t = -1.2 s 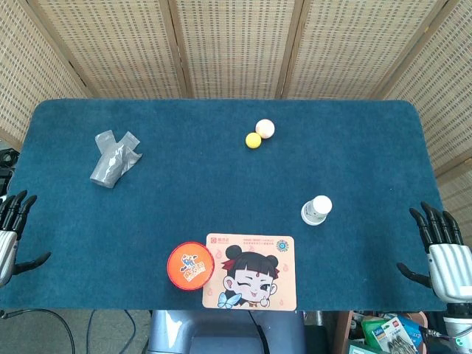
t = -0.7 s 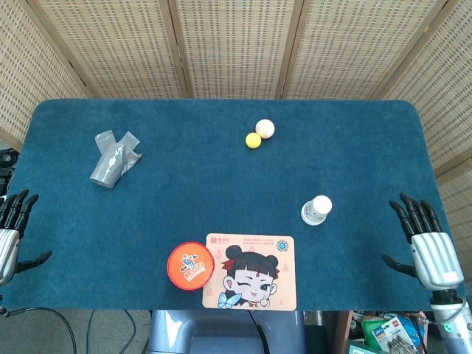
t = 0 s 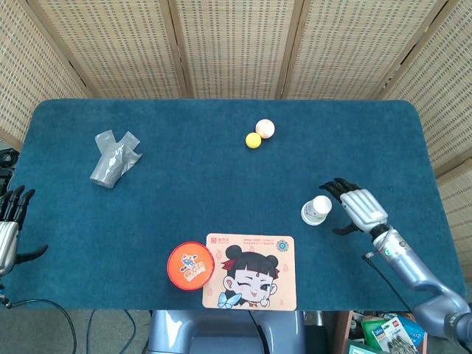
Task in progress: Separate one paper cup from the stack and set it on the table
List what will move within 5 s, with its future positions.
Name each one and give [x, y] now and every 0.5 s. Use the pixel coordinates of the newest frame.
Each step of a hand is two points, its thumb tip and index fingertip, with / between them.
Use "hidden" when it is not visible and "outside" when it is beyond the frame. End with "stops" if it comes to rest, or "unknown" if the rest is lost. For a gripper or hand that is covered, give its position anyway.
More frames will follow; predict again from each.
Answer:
stack of white paper cups: [316, 210] [316, 210] [316, 209] [291, 187] [243, 176] [228, 176] [227, 181] [227, 182] [228, 181] [231, 181] [233, 181]
single white paper cup: [316, 212] [316, 212] [315, 210] [288, 188] [240, 177] [225, 177] [224, 182] [224, 183] [225, 182] [228, 182] [229, 182]
left robot hand: [48, 246]/[35, 190] [49, 246]/[36, 190] [48, 246]/[35, 190] [48, 240]/[34, 184] [102, 200]/[103, 147] [159, 187]/[169, 141] [198, 184]/[209, 155] [206, 179]/[215, 159] [208, 180]/[219, 162] [210, 182]/[218, 169] [212, 182]/[218, 170]
right robot hand: [333, 230]/[319, 187] [326, 226]/[314, 192] [322, 219]/[316, 195] [296, 197]/[294, 171] [249, 181]/[254, 157] [235, 180]/[243, 158] [235, 185]/[242, 162] [235, 186]/[242, 163] [236, 186]/[242, 163] [239, 186]/[244, 164] [241, 185]/[247, 163]

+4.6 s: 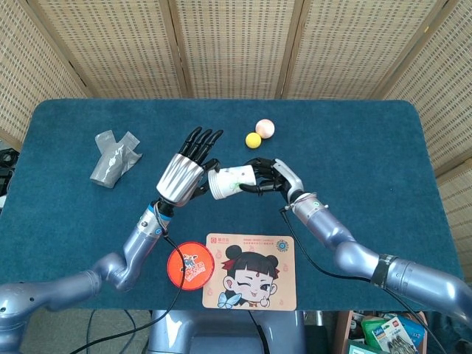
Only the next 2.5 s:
stack of white paper cups: [232, 181] [233, 181] [247, 173] [270, 171] [290, 176] [305, 181]
single white paper cup: [229, 182] [230, 182] [199, 178] [164, 179] [152, 188] [147, 197]
left robot hand: [211, 182]/[218, 170] [212, 182]/[218, 170] [190, 180]/[198, 166] [165, 174]/[171, 166] [155, 181]/[162, 165] [150, 195]/[162, 161]
right robot hand: [240, 186]/[245, 164] [241, 185]/[247, 163] [254, 178]/[261, 156] [275, 177]/[281, 155] [294, 184]/[296, 160] [309, 191]/[307, 166]

